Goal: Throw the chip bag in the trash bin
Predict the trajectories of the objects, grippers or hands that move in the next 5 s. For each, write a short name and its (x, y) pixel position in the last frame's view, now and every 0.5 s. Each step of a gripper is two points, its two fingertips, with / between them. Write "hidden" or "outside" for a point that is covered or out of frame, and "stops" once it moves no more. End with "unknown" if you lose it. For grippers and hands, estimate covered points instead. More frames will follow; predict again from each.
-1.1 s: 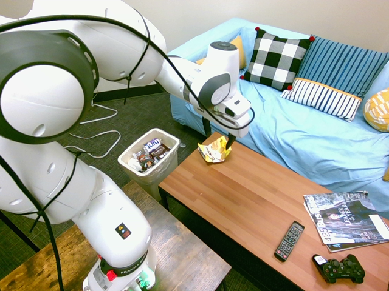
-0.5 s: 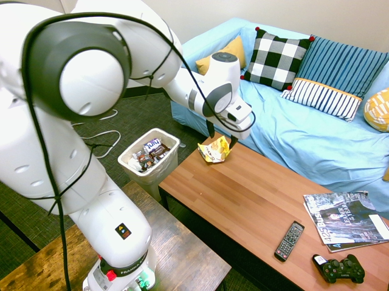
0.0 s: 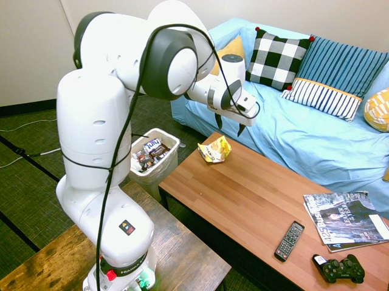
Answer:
yellow chip bag: (215, 150) (215, 150) (215, 150) (215, 150) (214, 151) (213, 150) (208, 145) (177, 135) (158, 143) (147, 154) (149, 156)
gripper: (238, 134)/(222, 127) (239, 146)/(224, 140) (236, 150)/(221, 144) (232, 154)/(218, 147) (230, 152)/(219, 147) (226, 150)/(223, 148) (222, 144)/(222, 144) (193, 125)/(193, 125) (158, 132)/(158, 132) (154, 145)/(154, 145) (153, 145)/(153, 145)

